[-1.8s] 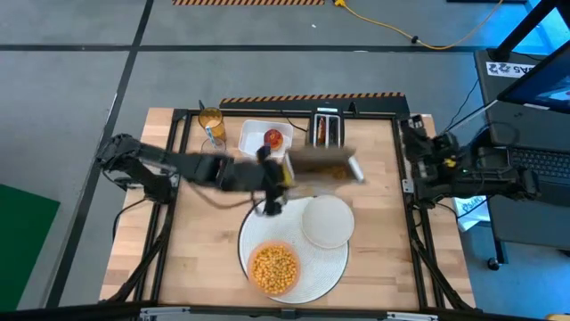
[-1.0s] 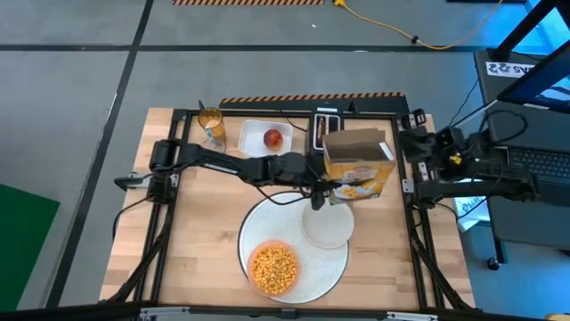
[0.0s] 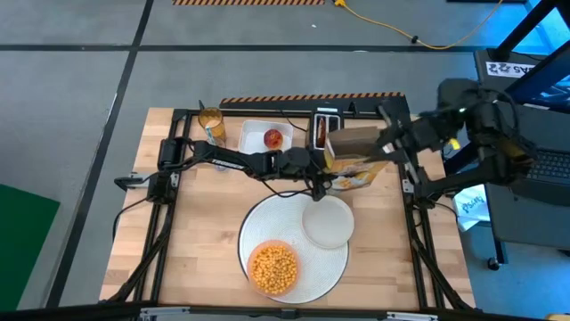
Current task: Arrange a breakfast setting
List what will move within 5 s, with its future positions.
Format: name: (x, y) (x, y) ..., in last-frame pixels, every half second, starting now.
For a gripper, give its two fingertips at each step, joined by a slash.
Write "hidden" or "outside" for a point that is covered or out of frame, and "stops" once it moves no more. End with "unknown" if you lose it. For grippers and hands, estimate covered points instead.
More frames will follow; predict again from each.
yellow cereal box: (358, 159) (358, 165) (357, 164) (356, 160) (352, 156) (350, 157) (351, 161) (354, 167) (362, 177) (368, 170) (358, 156)
robot's left gripper: (336, 171)/(337, 176) (334, 177)/(336, 182) (334, 175)/(336, 180) (337, 173)/(339, 179) (337, 159)/(341, 171) (326, 144)/(332, 160) (319, 144)/(324, 161) (305, 145)/(309, 163) (299, 146)/(304, 164) stops
robot's right gripper: (363, 160)/(362, 156) (370, 181)/(360, 163) (372, 178)/(364, 163) (361, 169)/(361, 168) (360, 168)/(360, 168) (364, 159)/(364, 159) (366, 168)/(366, 168) (378, 178)/(378, 178) (379, 183)/(379, 183) (384, 174)/(384, 174) (373, 162)/(373, 162)

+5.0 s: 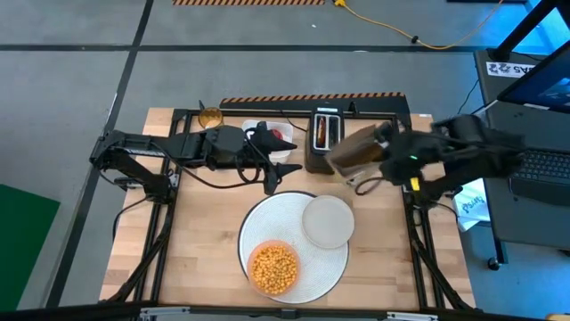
yellow cereal box: (358, 156) (355, 161) (359, 168) (359, 168) (360, 168) (361, 168) (361, 167) (362, 162) (370, 148) (375, 140) (376, 133)
robot's right gripper: (373, 162)/(373, 162) (371, 159)/(371, 159) (377, 155)/(376, 154) (382, 138)/(377, 128) (355, 174)/(354, 171) (339, 209)/(339, 209) (342, 198)/(342, 198) (346, 188)/(346, 188) (353, 171)/(353, 171) (365, 163)/(365, 163) (369, 156)/(369, 156)

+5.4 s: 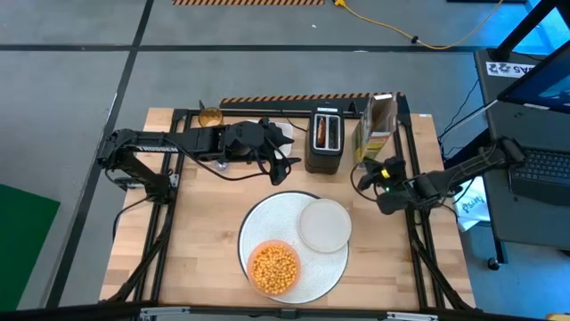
robot's left gripper: (294, 142)/(300, 158) (282, 129)/(290, 144) (242, 113)/(245, 129) (222, 122)/(226, 136) stops
robot's right gripper: (363, 158)/(363, 158) (344, 156)/(344, 156) (317, 122)/(318, 120) (304, 125)/(303, 114) (318, 122)/(311, 117) (323, 125)/(316, 122) (326, 126)/(319, 123) (324, 129)/(317, 126) (324, 129)/(323, 128) (324, 121)/(324, 120) (322, 125)/(322, 125)

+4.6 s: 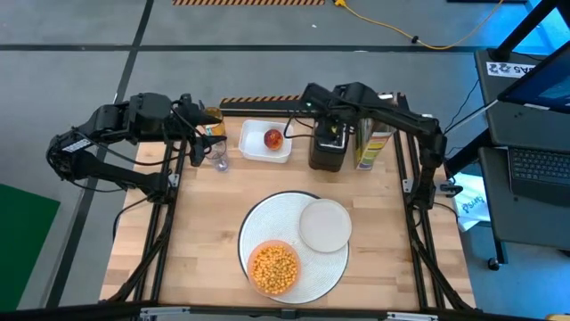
bagel half: hidden (318, 140) (310, 202) (326, 228) (331, 236) (333, 239) (331, 232) stops
robot's right gripper: (322, 118)/(321, 118) (319, 133)/(319, 133) (320, 194)/(320, 194) (330, 230)/(330, 230) (338, 238)/(338, 238) (341, 240)/(340, 238) (342, 246)/(341, 241) (331, 242)/(330, 235) (269, 187)/(269, 179) (267, 136)/(268, 125) (261, 138)/(261, 112)

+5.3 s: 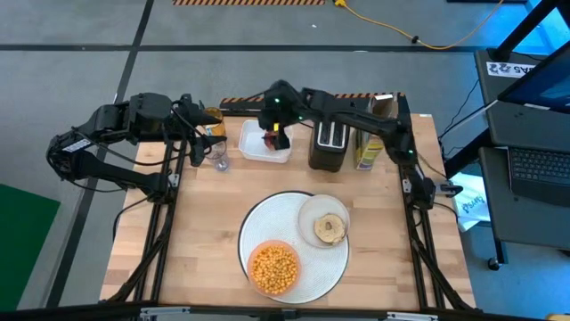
red apple: (273, 138) (273, 138) (274, 139) (275, 140) (276, 142) (274, 140) (273, 145) (281, 173) (301, 199) (311, 207) (313, 208)
robot's right gripper: (261, 137)/(258, 115) (269, 147)/(263, 126) (275, 148)/(267, 129) (279, 149)/(272, 132) (282, 147)/(276, 133) (278, 148)/(272, 134) (277, 145)/(272, 128) (291, 183)/(284, 165) (301, 206)/(296, 187) (315, 218)/(312, 201) (317, 216)/(315, 198)

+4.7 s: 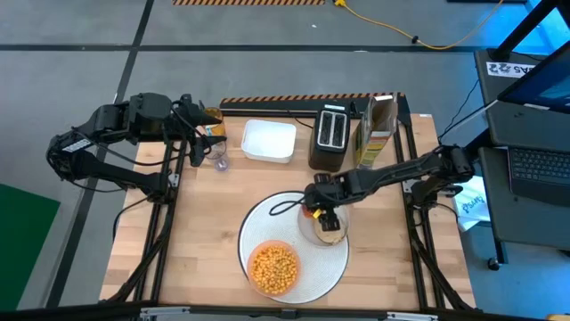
robot's left gripper: (223, 122)/(227, 137) (223, 122)/(227, 137) (223, 122)/(227, 137) (223, 122)/(227, 137) (223, 122)/(227, 137) (223, 117)/(226, 134) (228, 122)/(231, 137) (234, 127)/(240, 136) (202, 121)/(212, 128) (202, 132)/(212, 140) (207, 133)/(215, 139)
robot's right gripper: (315, 216)/(313, 199) (318, 216)/(315, 199) (318, 220)/(315, 200) (324, 221)/(321, 201) (335, 217)/(333, 196) (298, 200)/(294, 180) (292, 191)/(286, 175) (289, 176)/(282, 162) (313, 147)/(310, 130) (323, 150)/(320, 134) (324, 153)/(320, 137)

